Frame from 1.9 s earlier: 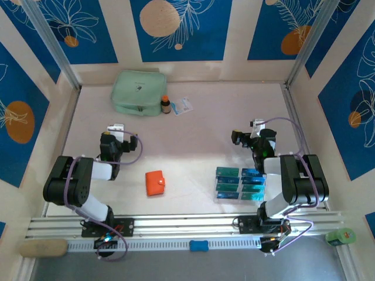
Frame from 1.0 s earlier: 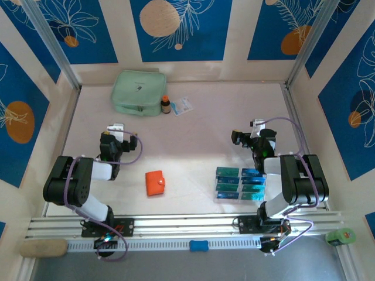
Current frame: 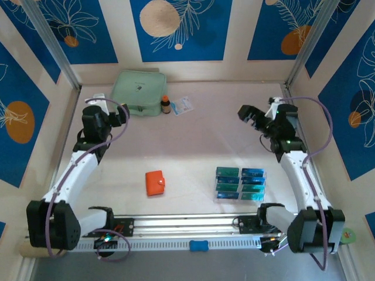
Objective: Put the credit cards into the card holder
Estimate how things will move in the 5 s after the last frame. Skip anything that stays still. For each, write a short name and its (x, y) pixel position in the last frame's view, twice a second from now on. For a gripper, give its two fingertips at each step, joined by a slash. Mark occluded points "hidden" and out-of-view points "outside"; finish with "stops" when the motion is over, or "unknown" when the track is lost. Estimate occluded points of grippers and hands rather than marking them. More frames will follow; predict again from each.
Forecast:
clear tray of blue and green credit cards: (240, 184) (240, 184) (240, 184) (239, 183) (238, 177) (237, 166) (238, 152) (239, 141) (239, 138) (240, 136) (238, 133)
robot's left gripper: (101, 110)/(122, 106) (129, 122)/(150, 120) (135, 120)/(155, 118) (136, 119)/(157, 117) (138, 119)/(158, 118) stops
robot's right gripper: (242, 109)/(257, 117) (209, 170)/(225, 174) (224, 201)/(244, 206) (223, 197)/(243, 204) (218, 184)/(236, 192) (217, 175)/(235, 183) (218, 161)/(235, 168) (217, 149)/(234, 156) (215, 148)/(232, 153) (203, 141)/(220, 146) (196, 130)/(213, 135)

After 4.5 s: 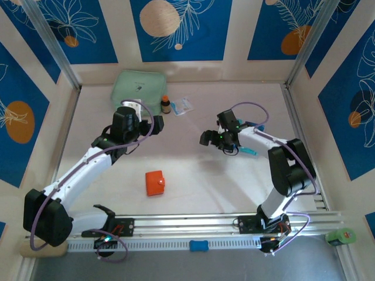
clear tray of blue and green credit cards: (240, 136) (238, 133) (236, 129) (235, 126) stops
orange card holder: (155, 183) (155, 183) (155, 183) (155, 183) (155, 183) (155, 183) (165, 168) (178, 149) (184, 138) (180, 136) (178, 136)
robot's left gripper: (140, 119)/(160, 119) (139, 119)/(160, 119) (137, 122)/(158, 121) (129, 130)/(150, 128) (126, 134)/(147, 131) (124, 136)/(146, 134) (125, 137)/(147, 135) (144, 140)/(162, 136) (163, 132)/(174, 123) (172, 127)/(179, 118) (178, 123)/(181, 118)
robot's right gripper: (204, 143)/(221, 147) (197, 132)/(214, 136) (186, 136)/(201, 139) (171, 174)/(178, 174) (164, 188)/(170, 189) (161, 190)/(167, 191) (161, 186)/(161, 186) (180, 162)/(180, 162) (192, 146)/(192, 147) (186, 144)/(186, 144) (184, 144)/(184, 144)

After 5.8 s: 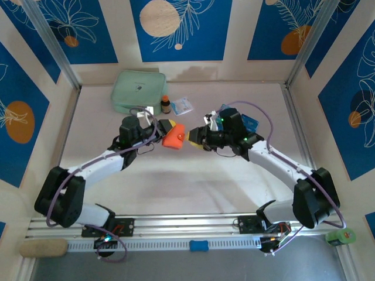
orange card holder: (174, 136) (170, 139) (170, 140) (173, 137) (176, 130) (176, 125) (176, 122) (177, 118) (178, 115) stops
robot's left gripper: (174, 125)/(175, 124) (168, 127)/(169, 126) (169, 130)/(170, 130) (170, 128)/(171, 127) (174, 118)/(174, 117) (173, 113)/(173, 112) (173, 110)/(173, 109) (174, 107)/(173, 106) (173, 104)/(173, 103) stops
robot's right gripper: (186, 139)/(191, 142) (172, 137)/(183, 138) (177, 141)/(186, 141) (201, 150)/(209, 151) (191, 134)/(200, 139) (181, 123)/(187, 127) (188, 125)/(191, 129) (187, 121)/(189, 125) (185, 119)/(186, 122) stops

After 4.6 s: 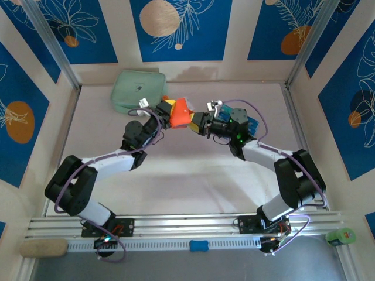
orange card holder: (180, 113) (180, 113) (182, 112) (182, 124) (185, 138) (185, 150) (183, 153) (180, 158) (177, 161) stops
robot's left gripper: (174, 102)/(174, 102) (175, 103)/(175, 102) (175, 102)/(174, 102) (177, 112)/(177, 107) (165, 132)/(171, 122) (163, 124)/(181, 122) (161, 141)/(181, 145) (152, 150)/(172, 156) (150, 150)/(170, 157) (148, 152)/(167, 160) (148, 151)/(167, 159)
robot's right gripper: (187, 118)/(187, 121) (187, 117)/(187, 120) (187, 118)/(187, 118) (189, 125)/(189, 126) (192, 140)/(192, 140) (191, 151)/(191, 151) (190, 152)/(190, 152) (189, 158)/(190, 159) (193, 160)/(196, 165) (191, 149)/(197, 151) (187, 157)/(197, 158)

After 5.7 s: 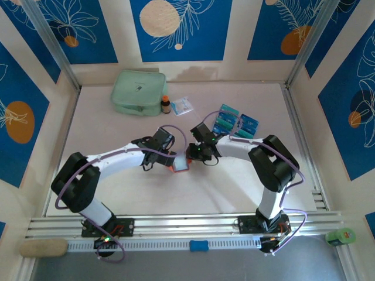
robot's left gripper: (150, 149)/(169, 157) (149, 150)/(168, 158) (144, 156)/(163, 164) (144, 159)/(163, 165) (145, 160)/(164, 166) (146, 158)/(166, 164) (148, 157)/(167, 163) (148, 157)/(167, 163) (148, 160)/(168, 164) (171, 147)/(190, 144) (172, 163)/(186, 155)
robot's right gripper: (190, 156)/(195, 156) (196, 160)/(197, 160) (195, 165)/(196, 165) (191, 159)/(191, 159) (192, 159)/(193, 160) (198, 159)/(201, 161) (190, 158)/(191, 158) (188, 165)/(188, 165) stops

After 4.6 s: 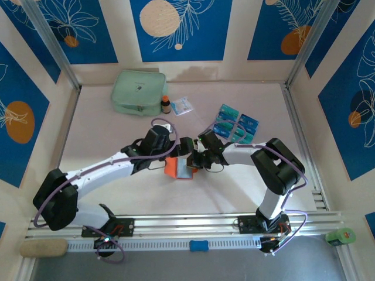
robot's left gripper: (174, 148)/(191, 145) (172, 163)/(186, 155) (166, 166)/(183, 164) (164, 166)/(182, 169) (162, 166)/(181, 169) (161, 166)/(180, 169) (162, 166)/(180, 169) (164, 161)/(182, 166) (162, 165)/(180, 170) (157, 165)/(176, 169) (156, 166)/(174, 169)
robot's right gripper: (188, 164)/(188, 164) (188, 164)/(188, 164) (188, 164)/(189, 164) (188, 164)/(188, 164) (184, 163)/(184, 163) (187, 159)/(187, 159) (186, 159)/(186, 159) (186, 160)/(187, 160) (183, 160)/(183, 160) stops

